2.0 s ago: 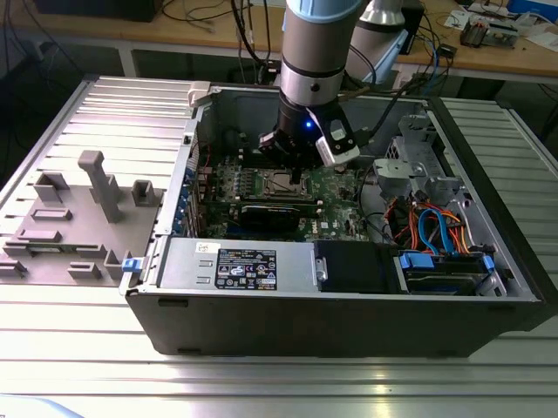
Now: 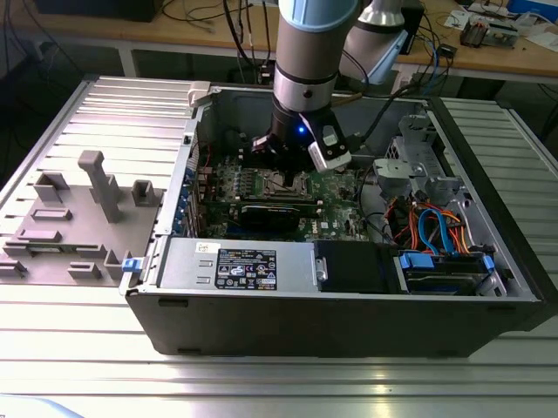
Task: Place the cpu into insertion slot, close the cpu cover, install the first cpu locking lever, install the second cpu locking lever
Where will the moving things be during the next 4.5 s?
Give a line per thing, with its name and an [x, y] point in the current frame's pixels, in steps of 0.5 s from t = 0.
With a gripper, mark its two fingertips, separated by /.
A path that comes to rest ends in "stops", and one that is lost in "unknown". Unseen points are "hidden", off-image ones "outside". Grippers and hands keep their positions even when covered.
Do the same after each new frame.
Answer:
gripper: [289, 183]/[289, 183] [287, 185]/[287, 185] [282, 184]/[282, 184] [277, 186]/[277, 186] [276, 189]/[276, 189] [275, 190]/[274, 190] [270, 192]/[270, 192] stops

